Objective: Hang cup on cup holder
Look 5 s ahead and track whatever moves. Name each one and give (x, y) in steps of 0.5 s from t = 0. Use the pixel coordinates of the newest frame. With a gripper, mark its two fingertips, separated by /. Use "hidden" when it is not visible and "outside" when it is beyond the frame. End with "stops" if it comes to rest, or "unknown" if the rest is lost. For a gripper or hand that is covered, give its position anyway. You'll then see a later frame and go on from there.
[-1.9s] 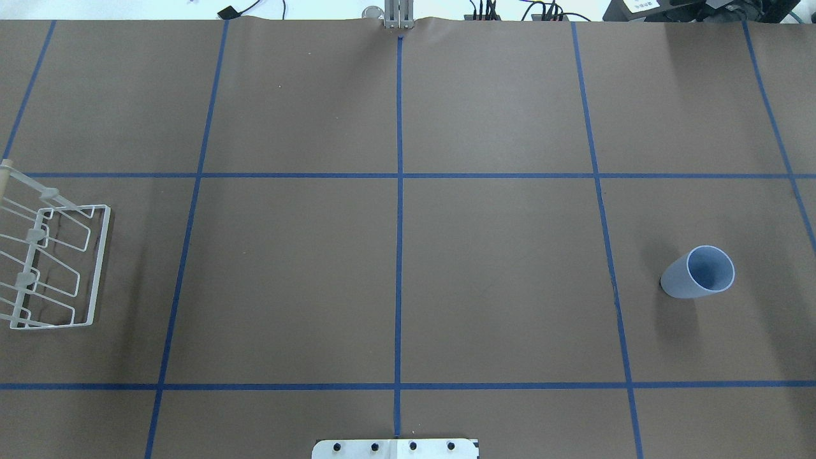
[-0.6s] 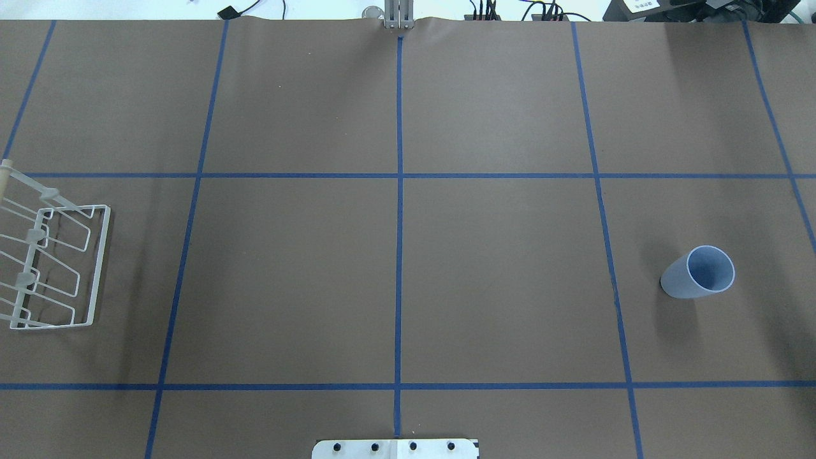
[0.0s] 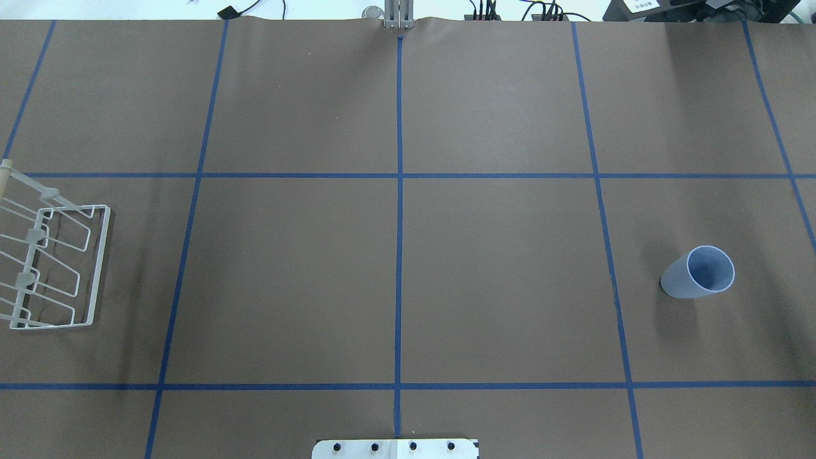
light blue cup: (697, 273) (697, 273) (697, 273) (697, 273) (697, 273) (693, 269) (661, 234) (589, 173) (529, 136) (465, 145) (411, 152)
robot's left gripper: outside outside outside outside outside outside outside outside (69, 55)/(89, 42) (153, 95)/(164, 63) (208, 123)/(217, 77)
robot's right gripper: outside (751, 179)/(790, 161) (711, 230)/(752, 212) (715, 262)/(750, 245) (709, 268)/(731, 256) (716, 260)/(718, 259) (686, 227)/(688, 226) (616, 168)/(618, 167) (568, 132)/(569, 133) (518, 141)/(518, 142) (447, 159)/(447, 160)

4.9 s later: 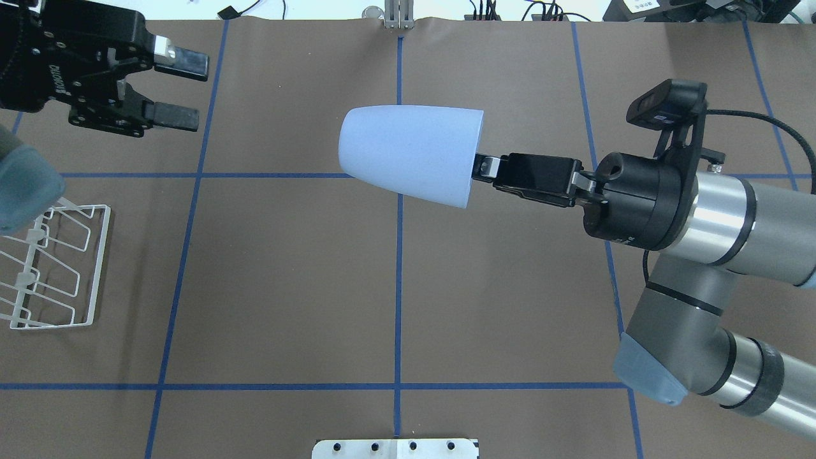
light blue cup: (413, 153) (403, 150) (393, 146) (387, 156) (383, 173) (379, 184) (375, 181) (370, 178) (364, 176) (359, 178) (354, 179)
robot's left gripper: (197, 118)/(206, 73) (229, 141)/(238, 95) (234, 153)/(243, 109) (254, 178)/(260, 132) (268, 183)/(269, 129) (283, 180)/(278, 118) (300, 191)/(295, 130) (309, 194)/(303, 132) (313, 199)/(309, 137) (322, 198)/(319, 143) (327, 187)/(324, 139)
robot's right gripper: (456, 160)/(456, 160) (435, 153)/(435, 153) (434, 148)/(435, 148) (423, 155)/(423, 155) (424, 175)/(424, 175) (419, 187)/(418, 186) (414, 185)/(413, 185) (412, 183)/(412, 182) (400, 178)/(400, 178) (394, 185)/(394, 185) (393, 189)/(393, 189)

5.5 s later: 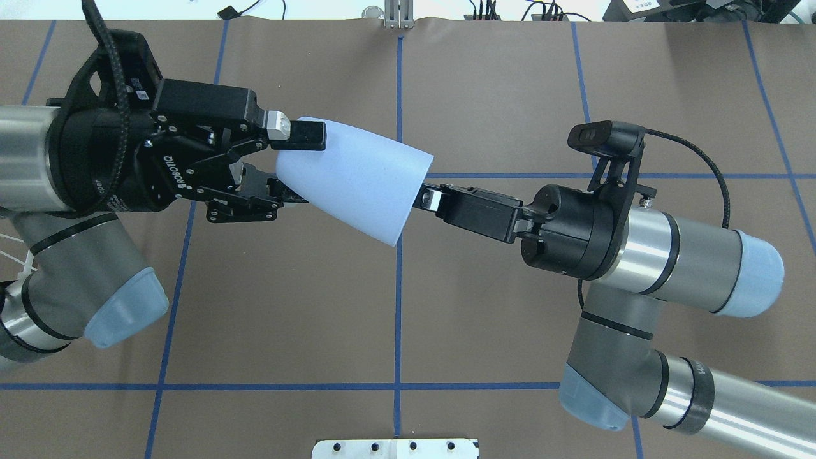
light blue cup: (354, 179) (353, 180) (352, 180) (348, 171) (339, 158) (314, 129) (249, 81) (157, 50) (77, 54) (36, 81) (16, 106)
robot's left gripper: (327, 186)/(323, 139) (325, 188)/(321, 141) (323, 188)/(318, 140) (320, 181)/(314, 133) (316, 168)/(311, 125) (291, 136)/(293, 101) (222, 84)/(235, 55) (110, 30)/(131, 7) (39, 44)/(62, 37) outside/(16, 71) outside/(3, 95)
robot's right gripper: (394, 188)/(395, 187) (413, 192)/(412, 186) (455, 179)/(454, 177) (497, 120)/(515, 131) (590, 86)/(625, 95) (714, 104)/(756, 97) (815, 138)/outside outside outside stops

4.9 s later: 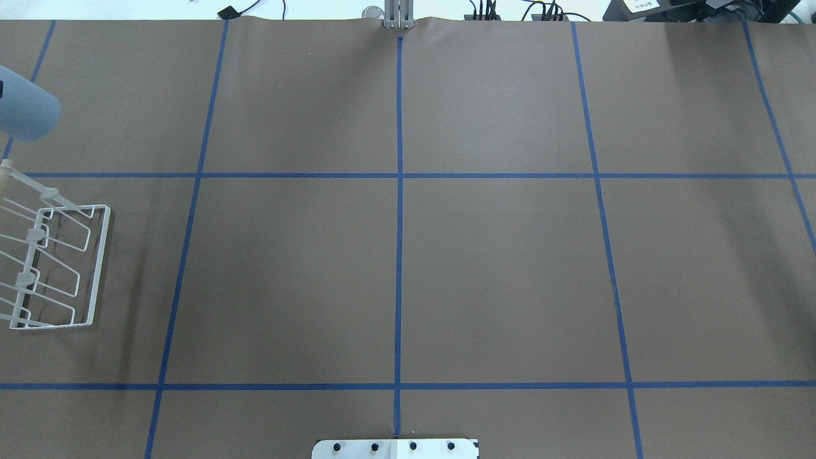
light blue cup: (15, 102) (18, 125) (20, 148) (22, 164) (25, 170) (32, 178) (38, 183) (48, 182) (63, 178) (70, 186) (75, 194)
robot's left gripper: outside/(3, 91) outside/(31, 124) outside/(26, 147) outside/(21, 160) outside/(25, 165) (0, 164)/(36, 175) (6, 170)/(41, 181) (20, 167)/(55, 177) (37, 160)/(70, 171) (34, 159)/(75, 174) (29, 143)/(74, 158)

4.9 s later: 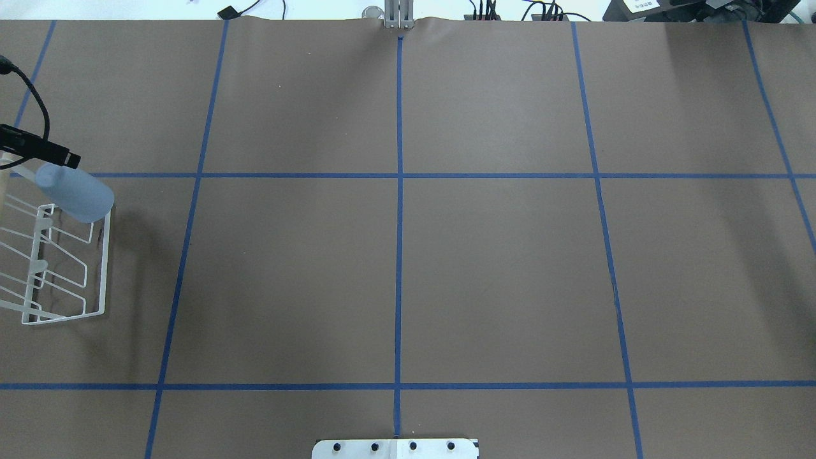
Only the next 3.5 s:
robot's left gripper: (33, 148)/(77, 163) outside/(9, 134) outside outside outside outside outside outside

